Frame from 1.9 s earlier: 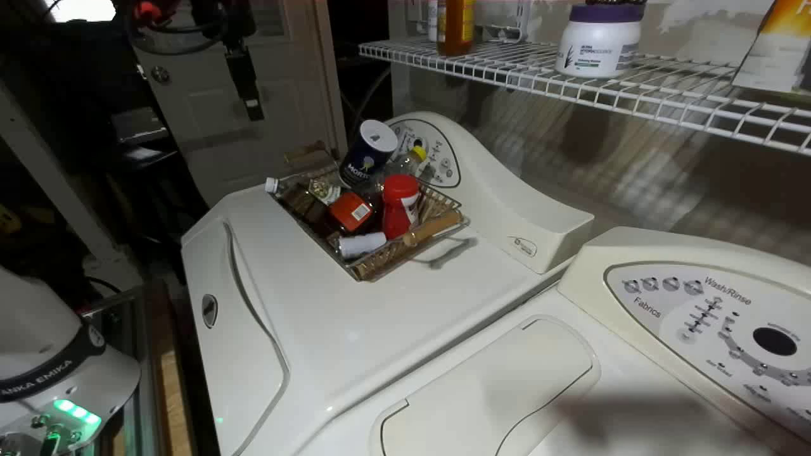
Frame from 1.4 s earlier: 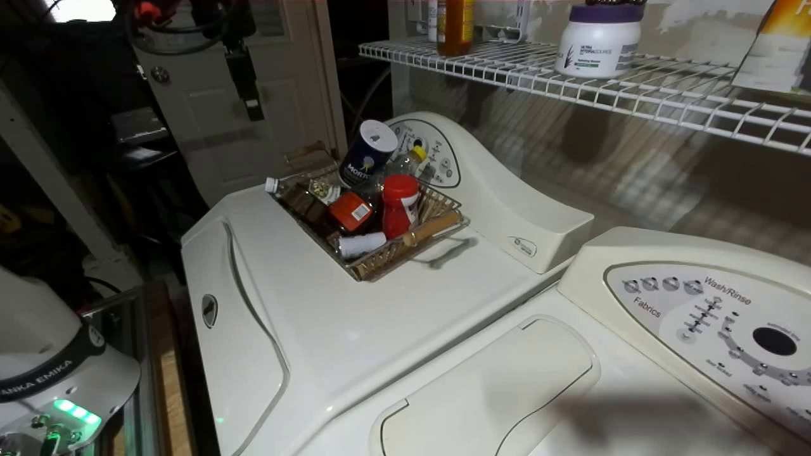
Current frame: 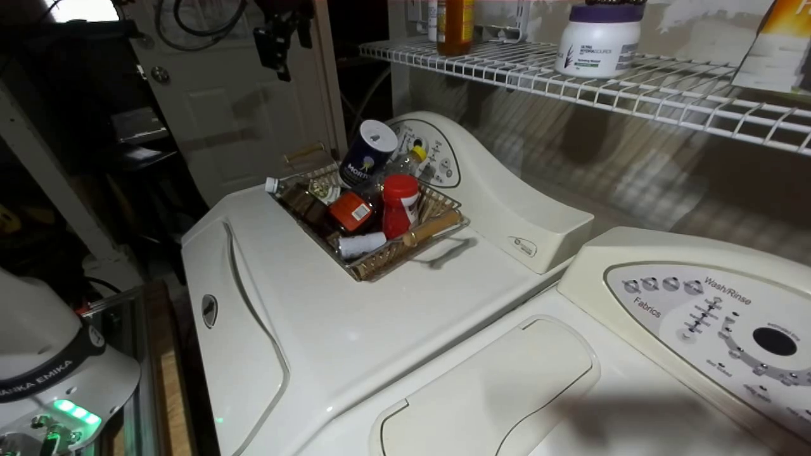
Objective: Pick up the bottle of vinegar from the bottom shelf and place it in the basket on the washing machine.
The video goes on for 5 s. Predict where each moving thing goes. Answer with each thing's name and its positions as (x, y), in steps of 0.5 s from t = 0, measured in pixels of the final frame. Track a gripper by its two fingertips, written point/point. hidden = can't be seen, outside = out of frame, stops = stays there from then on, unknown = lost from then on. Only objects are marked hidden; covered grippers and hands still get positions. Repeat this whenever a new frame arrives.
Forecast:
gripper: (286, 80)/(306, 50) (308, 63)/(340, 36) (320, 23)/outside (334, 7)/outside outside outside outside outside outside outside outside

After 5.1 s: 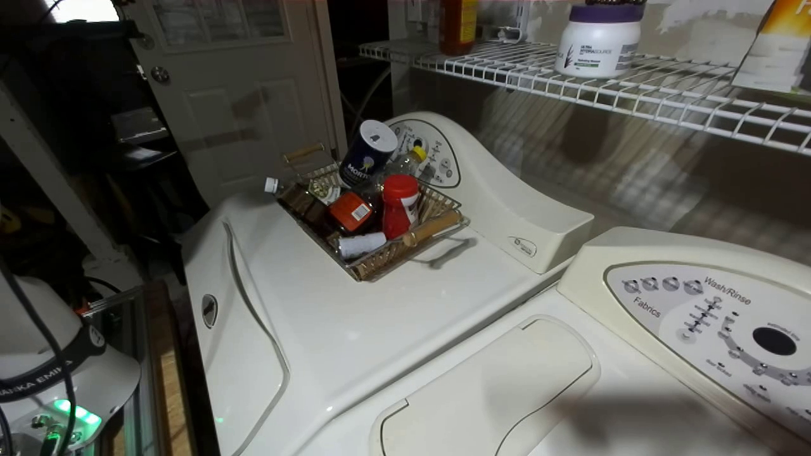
amber vinegar bottle with yellow label: (457, 18) (459, 18) (459, 18) (459, 18) (459, 18) (459, 18) (460, 18) (454, 17) (446, 17) (439, 18) (431, 19)

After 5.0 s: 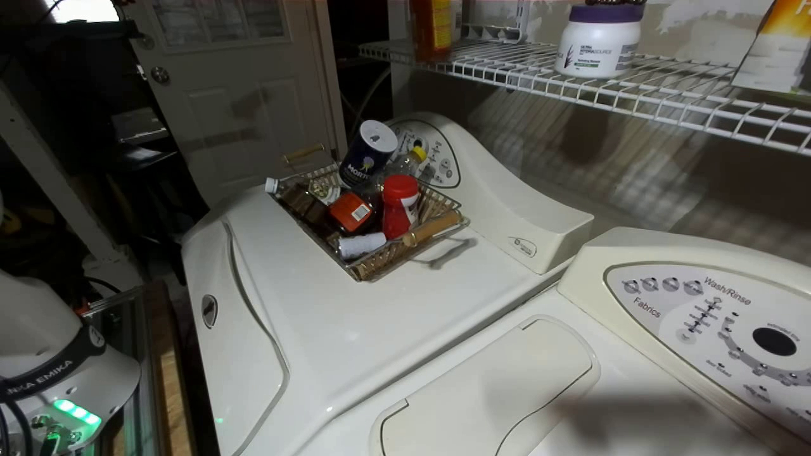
amber vinegar bottle with yellow label: (431, 19) (413, 36) (390, 65) (386, 65) (362, 103) (354, 128) (345, 153) (356, 191) (369, 205) (354, 213) (355, 214)
gripper: outside outside (383, 4)/(401, 3) (379, 4)/(397, 3) (350, 51)/(369, 50) (327, 72)/(348, 70) (322, 105)/(343, 102) (334, 142)/(354, 139) (349, 153)/(375, 149) (334, 134)/(386, 124) (318, 121)/(370, 99)

